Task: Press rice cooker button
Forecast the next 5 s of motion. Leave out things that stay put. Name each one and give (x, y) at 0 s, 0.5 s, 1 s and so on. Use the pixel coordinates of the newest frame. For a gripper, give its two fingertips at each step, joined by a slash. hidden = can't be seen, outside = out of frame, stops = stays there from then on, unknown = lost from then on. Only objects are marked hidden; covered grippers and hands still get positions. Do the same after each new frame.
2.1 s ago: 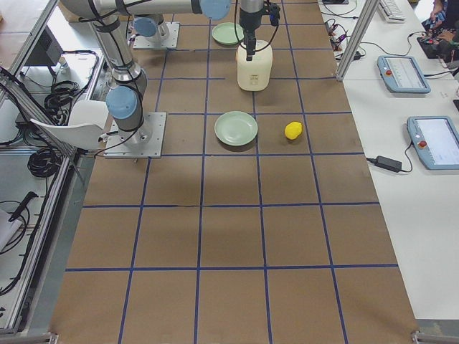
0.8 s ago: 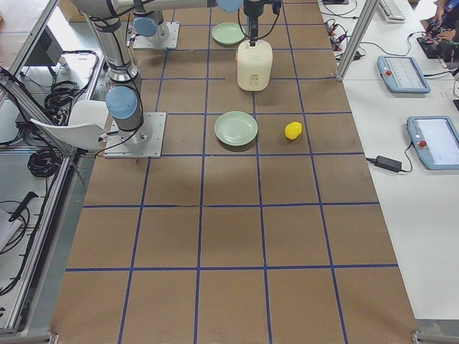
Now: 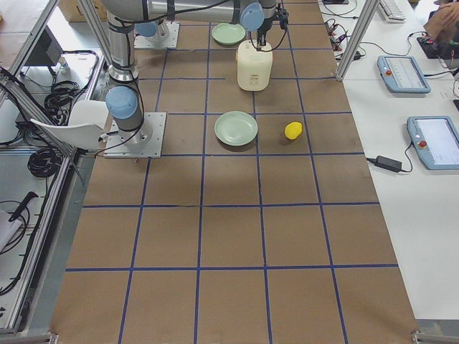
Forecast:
robot's right gripper: (258, 50)/(258, 50) (260, 54)/(260, 54) (261, 56)/(261, 56) stops

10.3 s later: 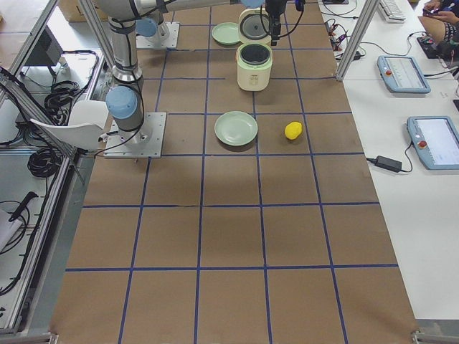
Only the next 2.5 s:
robot's right gripper: (271, 32)/(273, 46) (263, 44)/(267, 60) (261, 47)/(265, 63) (260, 50)/(263, 64) (258, 50)/(261, 63) (255, 54)/(258, 67)

